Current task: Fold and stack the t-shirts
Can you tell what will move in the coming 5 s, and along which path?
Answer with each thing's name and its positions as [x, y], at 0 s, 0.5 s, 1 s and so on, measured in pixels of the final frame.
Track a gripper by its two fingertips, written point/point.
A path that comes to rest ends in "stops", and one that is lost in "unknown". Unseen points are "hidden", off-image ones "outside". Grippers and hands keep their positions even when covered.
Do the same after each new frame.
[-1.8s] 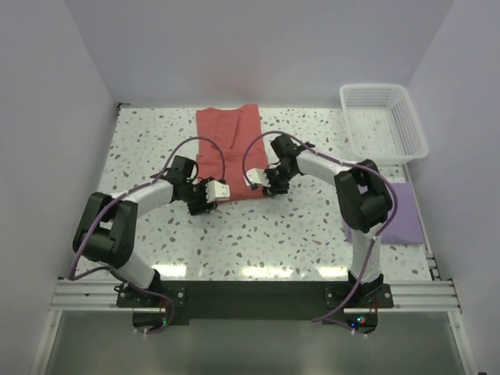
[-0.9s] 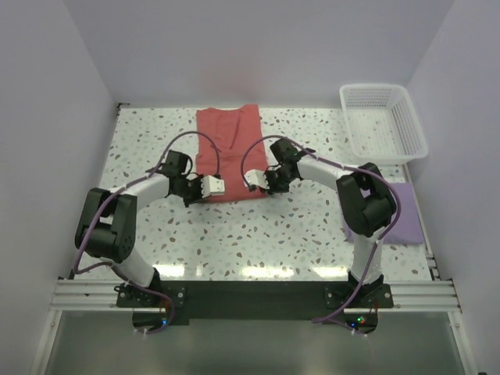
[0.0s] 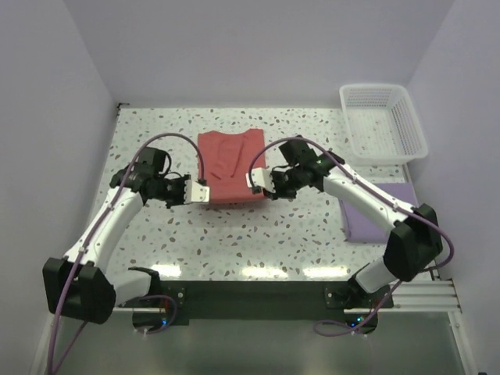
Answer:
red t-shirt: [232, 167] [235, 189] [238, 194] [239, 193] [238, 204] [235, 219] [233, 230] stops
robot's left gripper: [195, 197]/[195, 198] [194, 193]/[194, 194] [206, 166]/[206, 167] [212, 164]/[212, 165] [206, 200]/[206, 202] [210, 183]/[212, 195] [230, 195]/[230, 207] [238, 203]/[238, 207] [237, 207]/[237, 207] [237, 202]/[237, 203] [238, 197]/[238, 197]
robot's right gripper: [271, 196]/[270, 195] [277, 198]/[277, 197] [277, 179]/[276, 179] [276, 172]/[276, 171] [275, 208]/[274, 203] [267, 181]/[269, 175] [254, 188]/[256, 186] [243, 180]/[245, 179] [230, 193]/[231, 193] [233, 209]/[233, 209] [235, 212]/[235, 212]

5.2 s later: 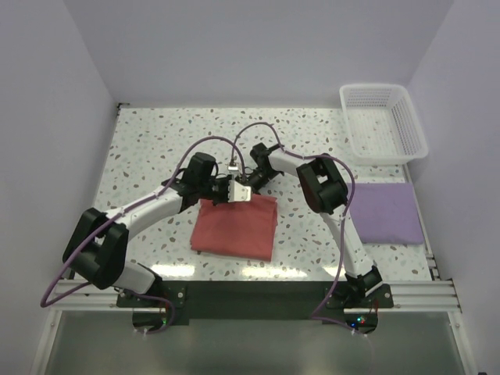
red t-shirt: [235, 227] [236, 229] [237, 229] [237, 229] [237, 229] [238, 227] [244, 214] [249, 198] [250, 191] stops
robot's left gripper: [239, 194]/[239, 194] [233, 188]/[233, 200] [215, 182]/[218, 196] [209, 180]/[212, 192] [209, 188]/[211, 198] [212, 191]/[212, 191] [213, 181]/[213, 181] [214, 168]/[215, 169] [215, 147]/[220, 154] [235, 213]/[239, 213] [223, 212]/[227, 211]
robot's right gripper: [236, 213]/[236, 213] [242, 208]/[244, 206] [265, 188]/[268, 180] [274, 199]/[278, 191] [273, 209]/[276, 204] [276, 203]/[276, 203] [288, 193]/[289, 192] [286, 170]/[287, 168] [273, 165]/[280, 161] [259, 214]/[263, 215] [278, 214]/[282, 215]

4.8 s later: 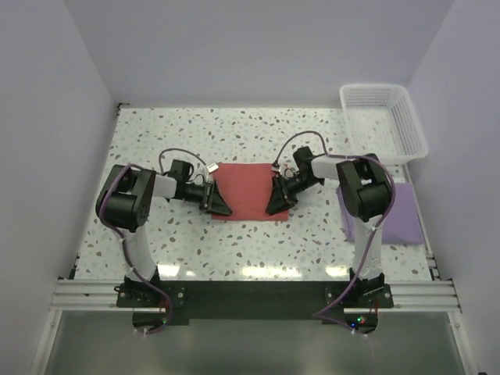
red t-shirt: [250, 191] [250, 191] [250, 191] [250, 191] [251, 193] [257, 197] [265, 201] [300, 212] [330, 208] [348, 193] [354, 185]
robot's left gripper: [229, 213]/[232, 212] [224, 186]/[230, 192] [271, 206]/[271, 223] [282, 219]/[281, 221] [285, 208]/[285, 208] [286, 213]/[286, 213] [278, 201]/[279, 213] [253, 191]/[257, 220] [239, 200]/[243, 229] [235, 203]/[239, 232] [234, 204]/[238, 233]
robot's right gripper: [267, 212]/[270, 213] [293, 207]/[298, 206] [292, 189]/[305, 191] [290, 191]/[305, 198] [281, 194]/[295, 204] [269, 199]/[276, 206] [281, 203]/[282, 204] [318, 211]/[319, 211] [344, 206]/[346, 205] [357, 194]/[358, 193] [367, 185]/[369, 185]

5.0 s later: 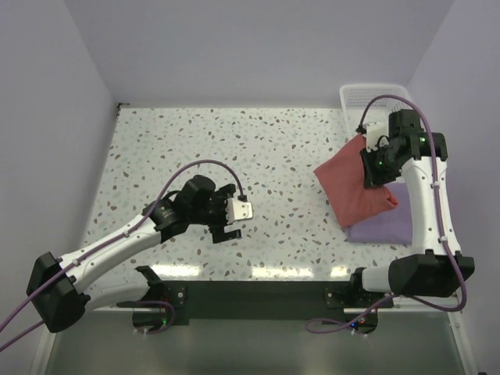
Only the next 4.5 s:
red t-shirt: [354, 184] [367, 189] [365, 191] [359, 193] [361, 198] [366, 199] [372, 207] [376, 213] stops
robot's left gripper: [234, 203]/[238, 233] [234, 206]/[237, 235] [234, 206]/[236, 235] [231, 211]/[233, 240] [230, 212]/[232, 241] [229, 214]/[230, 243] [229, 217]/[229, 245] [231, 212]/[231, 241] [216, 184]/[227, 207] [167, 169]/[186, 176]
robot's right gripper: [367, 185]/[368, 185] [379, 188]/[381, 188] [372, 192]/[374, 192] [367, 195]/[368, 195] [369, 199]/[370, 198] [382, 197]/[383, 197] [396, 210]/[397, 210] [403, 208]/[420, 203] [381, 191]/[405, 179] [299, 188]/[316, 175]

